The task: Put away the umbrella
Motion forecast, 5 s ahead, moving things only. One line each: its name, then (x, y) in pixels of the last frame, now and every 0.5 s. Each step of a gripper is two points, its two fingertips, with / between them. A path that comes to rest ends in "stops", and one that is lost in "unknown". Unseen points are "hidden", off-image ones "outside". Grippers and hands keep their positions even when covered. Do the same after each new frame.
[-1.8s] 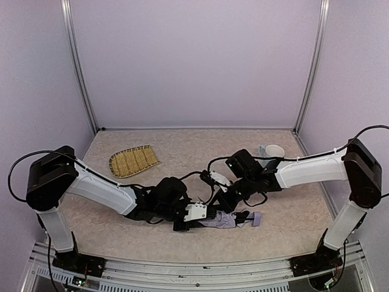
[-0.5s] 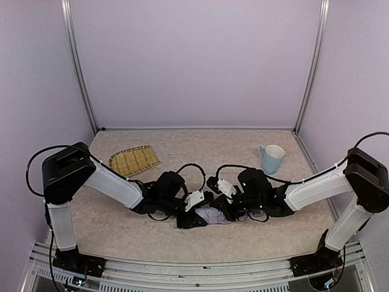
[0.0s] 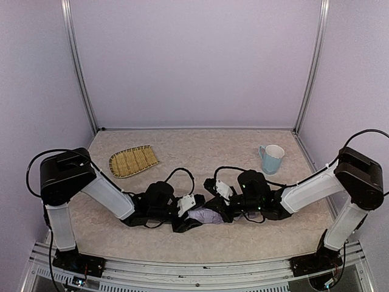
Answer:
robot's left gripper: (197, 210)/(201, 223) (192, 203)/(200, 227) (179, 199)/(189, 225) (187, 205)/(192, 224) (195, 205)/(201, 227) (201, 211)/(203, 221) (202, 213)/(203, 223) (201, 212)/(202, 222) (201, 212)/(202, 222) (197, 209)/(198, 218) (199, 216)/(200, 225)
robot's right gripper: (205, 207)/(205, 206) (204, 208)/(204, 208) (203, 207)/(203, 207) (203, 207)/(203, 207) (203, 207)/(203, 207) (202, 207)/(202, 207) (203, 210)/(208, 199) (207, 193)/(212, 182) (192, 209)/(193, 208) (204, 216)/(204, 216) (201, 198)/(204, 194)

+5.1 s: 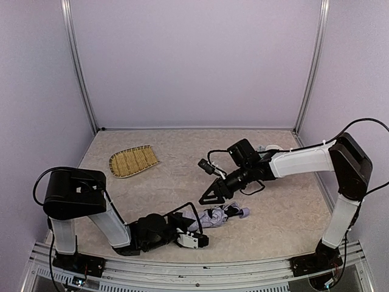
folded lavender umbrella: (213, 217) (210, 215) (210, 215) (211, 218) (205, 209) (197, 205) (196, 204) (197, 200) (198, 193) (195, 192) (191, 184)
robot's left gripper: (199, 215)/(199, 224) (197, 212)/(195, 219) (197, 213)/(196, 220) (196, 217)/(196, 226) (189, 209)/(191, 218) (185, 203)/(187, 211) (185, 203)/(187, 211) (187, 201)/(189, 210) (188, 197)/(192, 205) (183, 196)/(187, 202) (177, 182)/(182, 188)
robot's right gripper: (200, 202)/(204, 198) (193, 217)/(193, 210) (188, 216)/(188, 216) (204, 227)/(204, 227) (216, 235)/(216, 228) (207, 195)/(213, 190) (197, 213)/(200, 211) (199, 212)/(199, 212) (195, 203)/(195, 203) (194, 198)/(194, 198) (218, 215)/(224, 210)

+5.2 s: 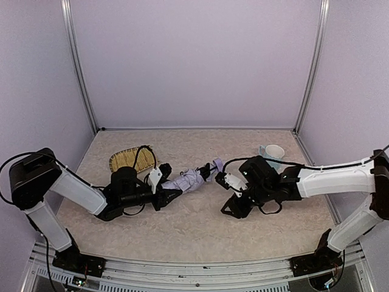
folded lavender umbrella: (190, 179) (204, 218) (201, 228) (201, 229) (200, 230) (191, 198) (180, 156) (177, 151) (175, 157) (170, 150) (155, 118)
robot's left gripper: (177, 185)/(181, 191) (192, 204)/(191, 230) (165, 186)/(172, 217) (154, 176)/(170, 202) (152, 176)/(168, 201) (127, 150)/(152, 166) (153, 127)/(168, 154) (169, 133)/(177, 155) (175, 142)/(177, 149) (170, 132)/(174, 138) (148, 111)/(155, 115)
robot's right gripper: (222, 211)/(228, 203) (218, 195)/(224, 179) (197, 203)/(203, 188) (190, 230)/(195, 219) (188, 234)/(190, 230) (176, 164)/(179, 160) (171, 142)/(171, 135) (168, 155)/(168, 148) (168, 163)/(168, 153) (186, 166)/(193, 136) (214, 166)/(226, 137)

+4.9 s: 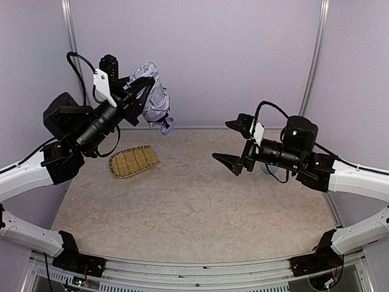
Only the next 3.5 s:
folded lavender umbrella: (153, 97) (160, 169) (173, 163) (200, 190) (200, 203) stops
robot's left gripper: (145, 77)/(153, 81) (161, 178)/(167, 181) (174, 148)/(179, 152) (205, 175)/(208, 178) (202, 191)/(206, 189) (183, 172)/(202, 176) (145, 143)/(169, 151) (75, 149)/(97, 144)
robot's right gripper: (213, 155)/(226, 125) (213, 178)/(223, 150) (215, 173)/(227, 145) (221, 161)/(237, 137) (218, 170)/(232, 148) (218, 168)/(233, 147) (247, 157)/(265, 145) (303, 148)/(323, 149)

